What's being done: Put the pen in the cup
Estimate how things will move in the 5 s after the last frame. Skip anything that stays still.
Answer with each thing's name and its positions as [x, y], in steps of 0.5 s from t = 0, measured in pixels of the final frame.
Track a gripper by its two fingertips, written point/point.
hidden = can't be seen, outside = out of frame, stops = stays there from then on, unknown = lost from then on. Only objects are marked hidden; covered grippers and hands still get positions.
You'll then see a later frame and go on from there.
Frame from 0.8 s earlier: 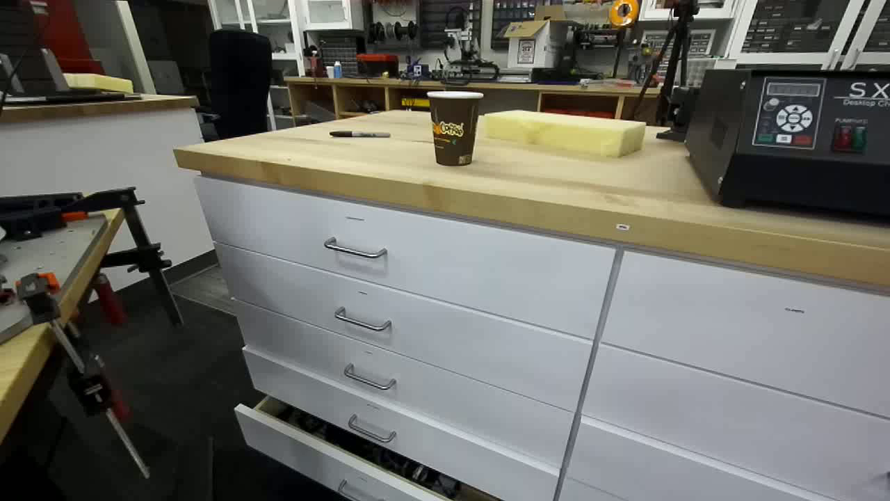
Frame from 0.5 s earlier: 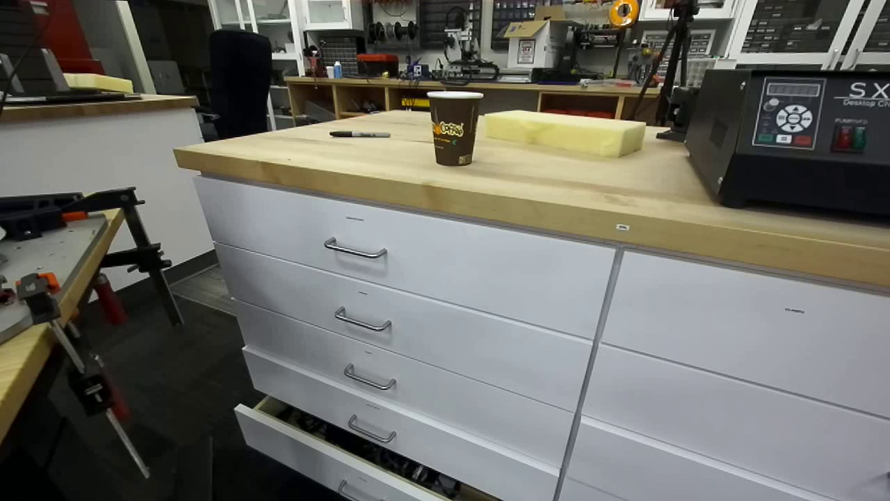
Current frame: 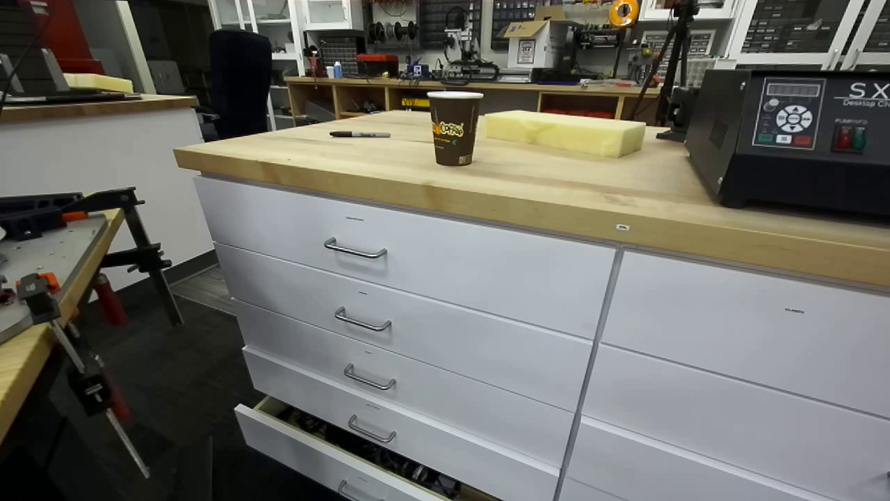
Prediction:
black and gray marker pen: [360, 135] [360, 135] [360, 135] [360, 135] [360, 135] [360, 135] [360, 135] [360, 135] [360, 134] [363, 115] [385, 86]
black robot gripper: outside outside outside [353, 60]/[385, 59] [353, 63]/[381, 62] [354, 79]/[371, 75] [359, 105]/[368, 99] [364, 128]/[369, 121] [365, 137]/[368, 131] [369, 118]/[371, 113] [390, 88]/[394, 84]

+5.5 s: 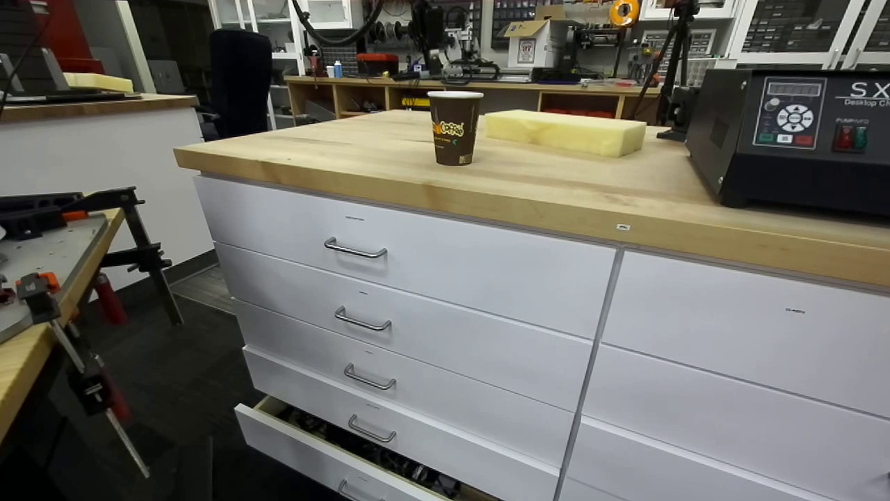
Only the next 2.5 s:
black and gray marker pen: [423, 74] [448, 70] [474, 61] [489, 64] [494, 76] [474, 105]
black robot gripper: [427, 75]/[432, 72] [454, 70]/[458, 67] [482, 60]/[484, 58] [497, 63]/[499, 60] [499, 74]/[502, 69] outside

